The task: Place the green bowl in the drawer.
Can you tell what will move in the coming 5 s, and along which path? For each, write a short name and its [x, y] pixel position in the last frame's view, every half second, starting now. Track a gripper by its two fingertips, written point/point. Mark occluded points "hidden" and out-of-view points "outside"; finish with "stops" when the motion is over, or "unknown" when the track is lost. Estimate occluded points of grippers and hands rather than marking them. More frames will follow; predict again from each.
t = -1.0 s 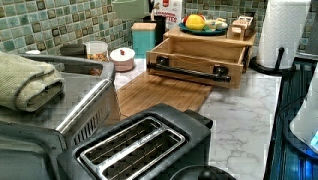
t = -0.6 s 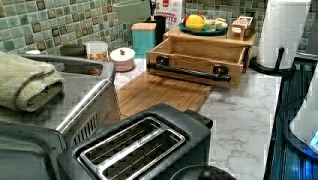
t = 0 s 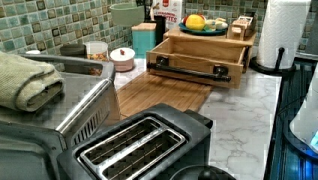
green bowl: [127, 14] [152, 27] [173, 30] [180, 29] [184, 28] [187, 37] [190, 45] [194, 50] [198, 56] [198, 57] [198, 59]
black robot gripper: [143, 14]/[146, 15] [165, 31]/[168, 32] [184, 36]/[187, 37] [191, 35]/[194, 36] [195, 34]/[198, 35] [198, 43]/[201, 44] [201, 50]/[204, 51] [205, 54]/[209, 55] [209, 59]/[213, 60] stops

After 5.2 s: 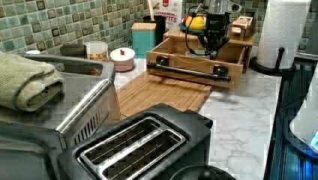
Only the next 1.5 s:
black robot gripper: [209, 62]/[212, 63] [203, 61]/[218, 64] [198, 60]/[223, 64] [198, 60]/[223, 64]

